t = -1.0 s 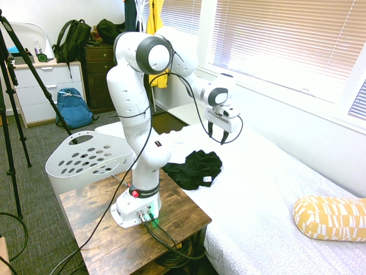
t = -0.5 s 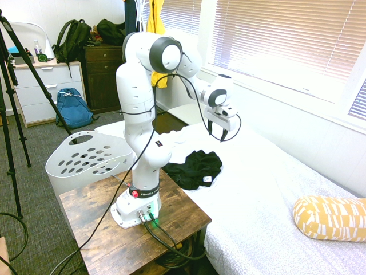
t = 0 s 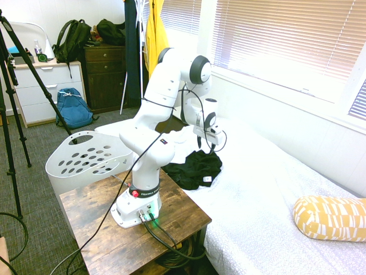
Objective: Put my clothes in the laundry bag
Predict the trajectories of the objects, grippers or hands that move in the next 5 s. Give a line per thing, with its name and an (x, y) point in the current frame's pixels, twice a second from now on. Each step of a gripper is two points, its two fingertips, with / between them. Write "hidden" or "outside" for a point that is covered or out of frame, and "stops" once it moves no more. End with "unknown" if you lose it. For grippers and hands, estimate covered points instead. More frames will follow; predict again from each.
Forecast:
black garment: (193, 170) (193, 170) (193, 170) (192, 170) (192, 170) (192, 169) (186, 150) (165, 127) (130, 115) (106, 122) (98, 135)
gripper: (212, 151)/(202, 145) (206, 177)/(197, 171) (203, 179)/(195, 172) (202, 174)/(198, 171) (201, 171)/(200, 170) (201, 159)/(201, 159) (194, 125)/(194, 125) (174, 96)/(174, 96) (134, 70)/(134, 70) (94, 78)/(94, 78) (86, 108)/(86, 108)

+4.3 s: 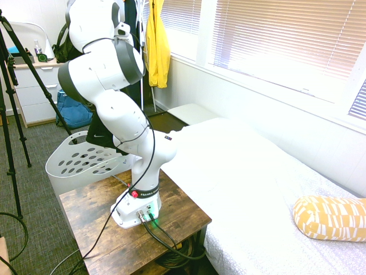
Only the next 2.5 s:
black garment: (109, 116) (102, 129) (94, 142) (88, 154) hidden hidden
gripper: (116, 67)/(116, 67) (85, 91)/(85, 91) (86, 118)/(86, 118) (86, 118)/(84, 118) (104, 116)/(95, 115) (159, 117)/(147, 116)

